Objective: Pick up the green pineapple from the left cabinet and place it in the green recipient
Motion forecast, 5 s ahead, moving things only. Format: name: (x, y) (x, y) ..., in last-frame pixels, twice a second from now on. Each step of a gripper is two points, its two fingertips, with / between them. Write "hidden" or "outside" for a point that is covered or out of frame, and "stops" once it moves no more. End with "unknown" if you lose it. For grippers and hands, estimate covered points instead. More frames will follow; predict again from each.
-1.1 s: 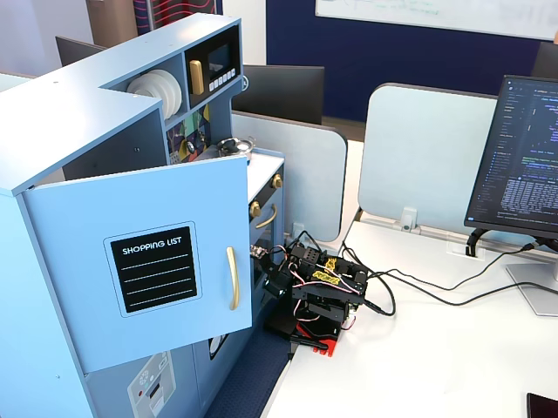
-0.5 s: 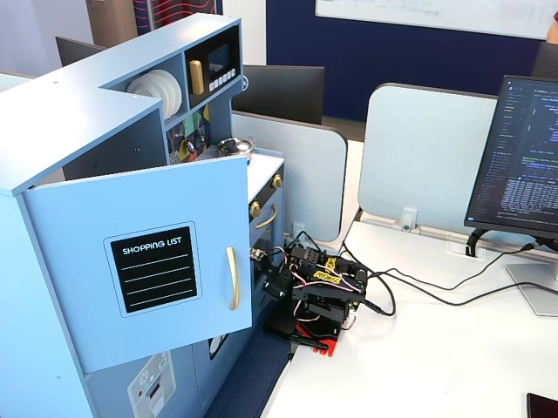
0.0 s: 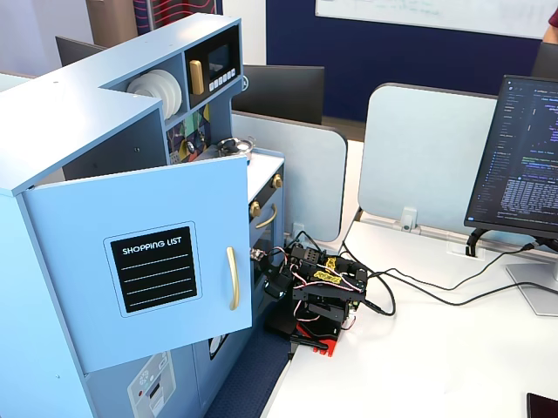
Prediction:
black robot gripper: (248, 313)/(246, 309) (249, 326)/(246, 320) (225, 306)/(221, 299) (202, 286)/(201, 276) (191, 280)/(191, 264) (178, 281)/(179, 263) (166, 282)/(167, 265) (159, 282)/(160, 268) (162, 278)/(163, 269) (183, 266)/(184, 257) (213, 213)/(214, 205)

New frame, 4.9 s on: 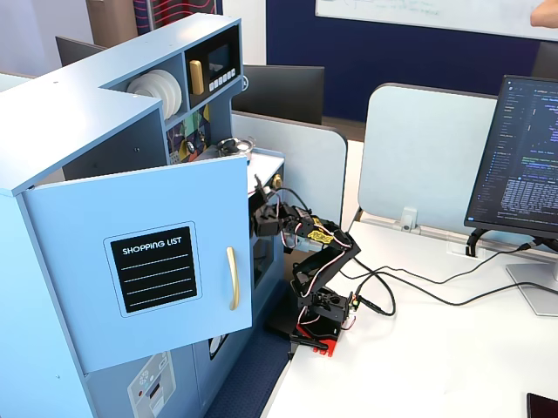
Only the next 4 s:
green toy pineapple: hidden hidden (185, 158) (173, 159) hidden hidden hidden hidden hidden
black robot gripper: (212, 219)/(214, 211) (215, 189)/(218, 180) (183, 165)/(187, 158) (172, 167)/(175, 159) (170, 172)/(171, 156) (181, 175)/(181, 160) (211, 207)/(212, 196) (228, 263)/(227, 257) (235, 300)/(233, 295)

